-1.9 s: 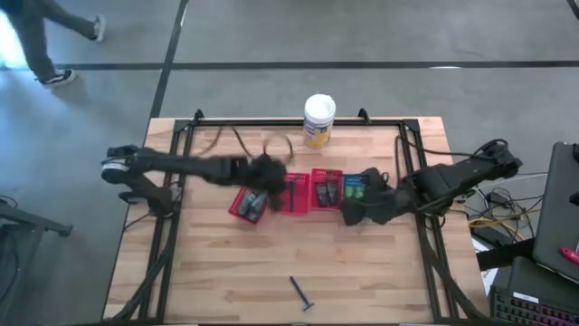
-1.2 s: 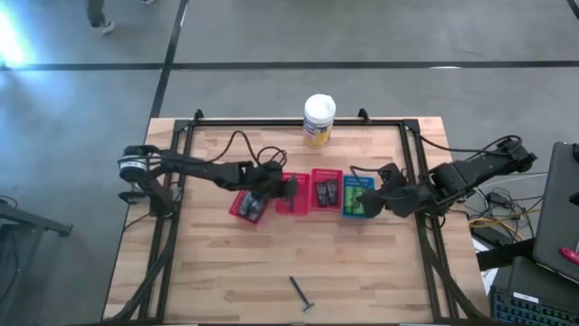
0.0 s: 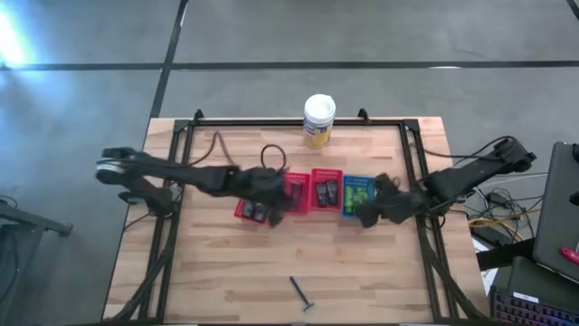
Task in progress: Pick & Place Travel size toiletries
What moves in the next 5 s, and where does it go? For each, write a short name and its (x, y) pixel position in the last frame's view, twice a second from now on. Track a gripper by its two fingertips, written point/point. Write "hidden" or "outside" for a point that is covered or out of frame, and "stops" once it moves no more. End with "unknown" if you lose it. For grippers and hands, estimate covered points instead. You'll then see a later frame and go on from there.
dark disposable razor: (300, 294) (300, 294) hidden hidden hidden hidden hidden hidden hidden hidden (293, 194)
robot's left gripper: (294, 201)/(296, 205) (253, 225)/(252, 231) (235, 239)/(233, 245) (235, 240)/(234, 246) (237, 236)/(236, 242) (239, 232)/(238, 238) (240, 227)/(240, 233) (240, 227)/(240, 233) (252, 232)/(251, 238) (263, 184)/(262, 189) (225, 104)/(228, 106)
robot's right gripper: (352, 210)/(360, 206) (316, 262)/(324, 256) (296, 294)/(305, 288) (305, 289)/(307, 288) (300, 238)/(300, 238) (291, 194)/(291, 194) (296, 188)/(298, 188) (287, 188)/(299, 184) (281, 202)/(292, 193) (280, 195)/(286, 188) (319, 139)/(325, 133)

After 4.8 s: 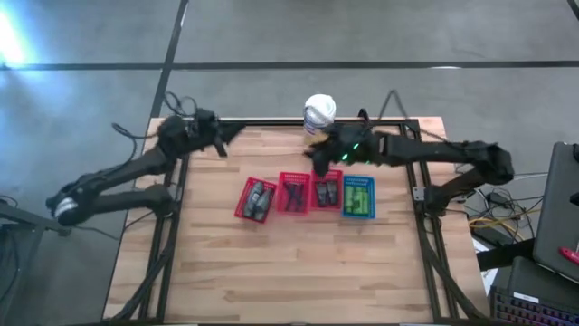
robot's left gripper: (245, 126)/(247, 129) (206, 92)/(209, 93) (202, 90)/(205, 91) (199, 117)/(202, 119) (185, 122)/(188, 125) (189, 127)/(192, 129) (171, 120)/(175, 120) (150, 125)/(154, 123) stops
robot's right gripper: (301, 156)/(307, 150) (353, 108)/(361, 104) (405, 85)/(418, 84) (436, 85)/(451, 88) (465, 111)/(481, 119) (438, 130)/(457, 137) (442, 123)/(463, 131) (444, 123)/(462, 130) (445, 124)/(460, 129) (449, 120)/(461, 125) (429, 112)/(443, 111)

